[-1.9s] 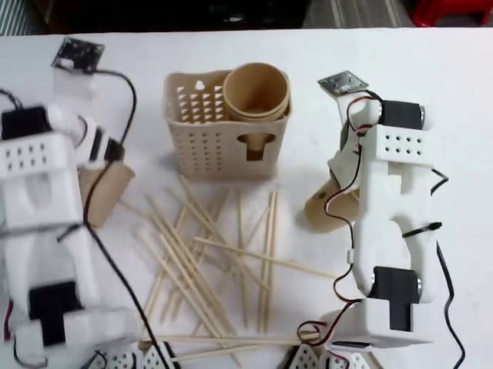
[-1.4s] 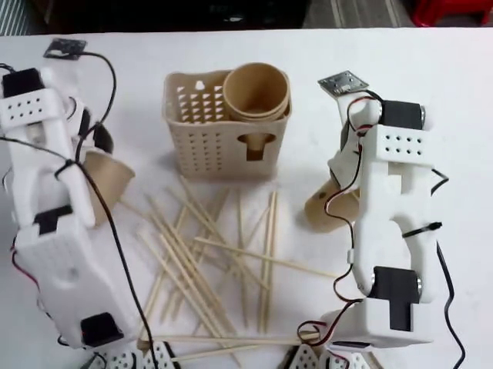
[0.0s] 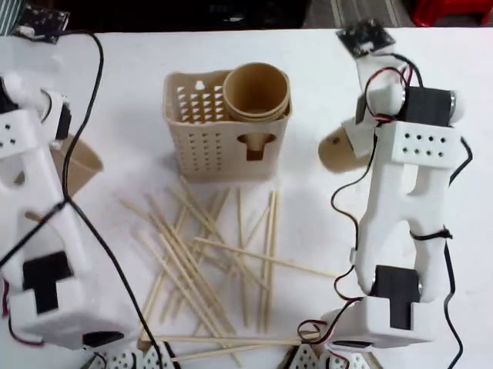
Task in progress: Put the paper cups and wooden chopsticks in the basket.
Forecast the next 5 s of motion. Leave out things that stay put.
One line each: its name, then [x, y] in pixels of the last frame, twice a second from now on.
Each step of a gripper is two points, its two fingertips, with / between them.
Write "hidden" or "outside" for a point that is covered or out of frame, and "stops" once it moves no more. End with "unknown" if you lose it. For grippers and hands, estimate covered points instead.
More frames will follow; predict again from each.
brown paper cup: [350, 146] [316, 124] [281, 103] [262, 85] [268, 77] [271, 76] [271, 76] [270, 78] [266, 81] [261, 86] [257, 89]
brown paper cup: [68, 171] [78, 182] [88, 194] [96, 194] [115, 155] [179, 96] [272, 68] [307, 60] [290, 62] [270, 73] [260, 81]
left gripper: [54, 142]/[62, 144] [67, 153]/[75, 155] [81, 164]/[89, 166] [91, 161]/[99, 162] [96, 117]/[106, 118] [138, 53]/[149, 56] [230, 20]/[240, 25] [280, 15]/[288, 20] [272, 26]/[280, 30] [236, 35]/[258, 42] [195, 37]/[228, 44]
right gripper: [362, 131]/[370, 135] [329, 118]/[337, 118] [296, 106]/[303, 102] [281, 97]/[289, 91] [319, 110]/[334, 104] [370, 145]/[392, 144] [374, 171]/[395, 174] stops

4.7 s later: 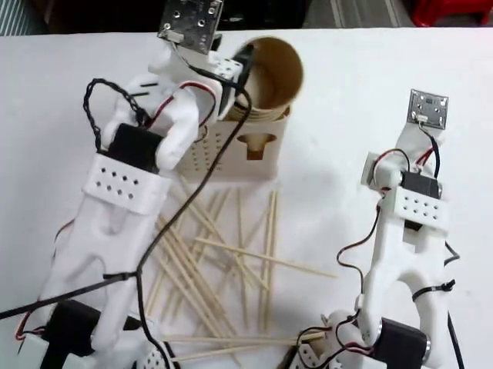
brown paper cup: [266, 77] [256, 85] stops
wooden chopstick: [218, 238] [218, 238] [218, 238] [218, 238] [218, 238] [217, 239] [215, 240] [206, 203] [196, 155] [193, 107] [189, 58]
wooden chopstick: [217, 231] [217, 231] [217, 231] [217, 231] [217, 231] [217, 231] [215, 234] [206, 205] [199, 174] [199, 166] [199, 158]
wooden chopstick: [265, 258] [265, 258] [265, 258] [265, 258] [265, 258] [265, 258] [265, 258] [263, 286] [261, 314] [263, 317] [266, 320]
wooden chopstick: [191, 264] [191, 264] [191, 264] [191, 264] [191, 264] [190, 264] [187, 264] [174, 266] [162, 269] stops
wooden chopstick: [189, 275] [189, 275] [189, 275] [189, 275] [189, 275] [189, 275] [189, 275] [177, 284] [165, 292] stops
wooden chopstick: [190, 300] [190, 300] [190, 300] [190, 300] [190, 300] [190, 300] [190, 300] [179, 314] [168, 329] stops
left gripper: [220, 35]/[251, 45] [179, 38]/[212, 43] [114, 105]/[144, 104] [74, 165]/[99, 160] [73, 199]/[94, 192] [77, 204]/[99, 198] stops
right gripper: [371, 174]/[393, 177] [371, 174]/[393, 177] [337, 191]/[359, 189] [276, 215]/[297, 206] [210, 240]/[229, 224] [197, 250]/[216, 235] [199, 242]/[209, 233] [196, 211]/[205, 205] [193, 170]/[201, 165] [188, 107]/[196, 103] [183, 43]/[192, 42]

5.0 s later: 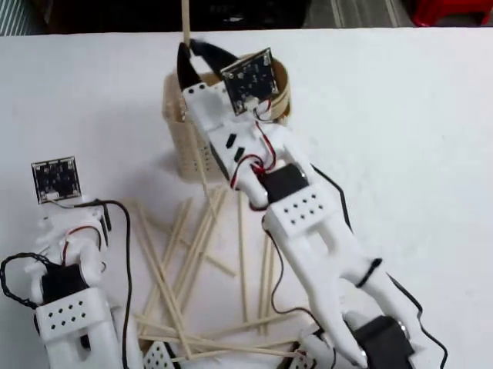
wooden chopstick: [189, 58] [200, 62] [192, 95] [190, 105] stops
wooden chopstick: [199, 158] [197, 244] [197, 249] [197, 250] [197, 250] [197, 250] [197, 250] [197, 250] [197, 250] [194, 251] [190, 225]
wooden chopstick: [193, 255] [186, 254] [186, 254] [186, 254] [186, 254] [186, 254] [186, 254] [186, 254] [186, 254] [186, 254] [186, 225]
wooden chopstick: [200, 254] [203, 254] [203, 254] [203, 254] [203, 254] [203, 254] [203, 254] [203, 254] [204, 252] [207, 254] [212, 259]
right gripper: [183, 43]/[192, 42] [194, 65]/[208, 58] [201, 140]/[213, 134] [203, 206]/[220, 198] [190, 214]/[208, 206] [187, 212]/[203, 204] [192, 210]/[209, 203] [190, 227]/[210, 219] [180, 251]/[202, 241] [176, 244]/[193, 236] [181, 214]/[190, 211]

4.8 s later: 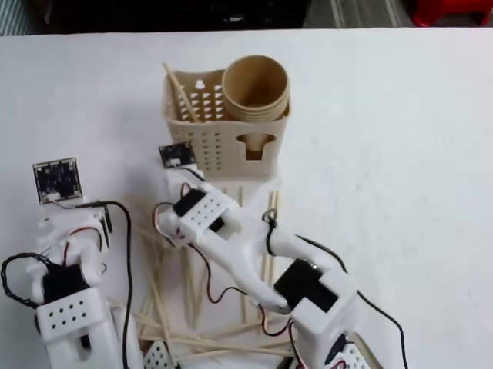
wooden chopstick: [190, 254] [190, 182] [190, 111] [192, 53] [199, 51] [195, 70] [183, 104] stops
wooden chopstick: [186, 254] [186, 182] [187, 111] [189, 53] [197, 51] [193, 71] [181, 105] stops
left gripper: [79, 206]/[100, 200] [79, 206]/[100, 200] [79, 206]/[100, 200] [79, 206]/[100, 200] [79, 206]/[100, 200] [79, 206]/[101, 200] [79, 206]/[102, 200] [89, 204]/[117, 200] [123, 229]/[153, 232] [140, 228]/[171, 228] [145, 226]/[174, 228]
right gripper: [180, 240]/[189, 236] [181, 176]/[191, 173] [182, 112]/[194, 110] [184, 56]/[196, 55] [187, 29]/[199, 28] [215, 71]/[226, 70] [260, 160]/[271, 158] [299, 161]/[307, 158] stops

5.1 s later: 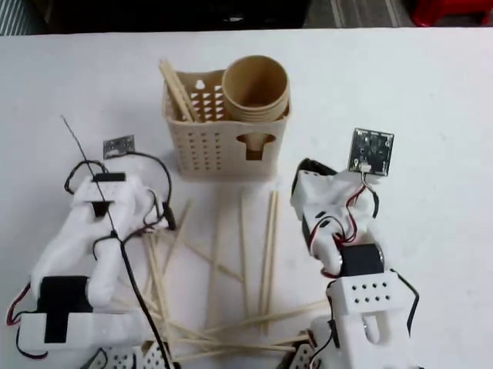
wooden chopstick: [215, 260] [206, 260] [197, 260] stops
wooden chopstick: [185, 242] [174, 250] [163, 258] stops
wooden chopstick: [166, 265] [153, 254] [139, 242] [132, 200] [139, 133] [150, 81] [170, 56] [188, 54] [171, 65] [179, 104] [184, 103]
wooden chopstick: [156, 259] [147, 251] [137, 242] [129, 200] [133, 133] [144, 81] [166, 56] [184, 50] [168, 62] [171, 88] [186, 210]
wooden chopstick: [159, 292] [152, 286] [145, 281] stops
left gripper: [146, 226]/[174, 228] [140, 214]/[158, 215] [134, 201]/[141, 201] [126, 154]/[134, 154] [132, 99]/[140, 99] [139, 48]/[149, 48] [157, 16]/[167, 15] [176, 11]/[186, 8] [153, 51]/[177, 46] [165, 113]/[201, 111] [136, 113]/[175, 109]

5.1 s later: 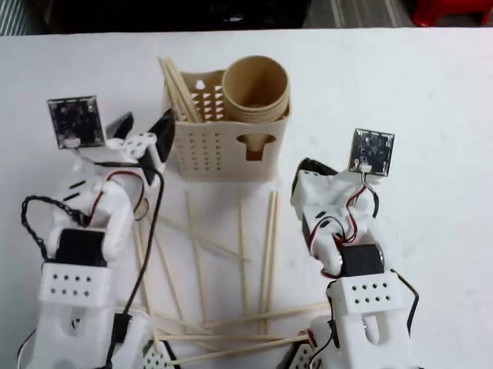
wooden chopstick: [274, 316] [274, 316] [274, 316] [274, 316] [274, 316] [283, 307] stops
wooden chopstick: [266, 262] [266, 262] [266, 262] [266, 262] [268, 262] [296, 238] [312, 184] [314, 126] [257, 74] [222, 56] [223, 89]
wooden chopstick: [271, 262] [271, 262] [271, 262] [271, 262] [271, 262] [299, 238] [313, 184] [317, 126] [258, 74] [223, 56] [223, 91]
left gripper: [130, 113]/[170, 108] [103, 151]/[141, 142] [101, 179]/[137, 168] [104, 184]/[139, 174] [105, 184]/[139, 175] [106, 186]/[140, 177] [106, 187]/[141, 178] [106, 187]/[141, 178] [106, 187]/[141, 178] [104, 186]/[139, 177] [98, 183]/[134, 174]
right gripper: [300, 162]/[308, 158] [299, 174]/[313, 172] [272, 214]/[291, 211] [263, 229]/[283, 226] [271, 219]/[280, 219] [310, 197]/[317, 199] [323, 150]/[330, 153] [331, 82]/[341, 87] [266, 33]/[283, 33] [233, 28]/[253, 24] [248, 88]/[266, 83]

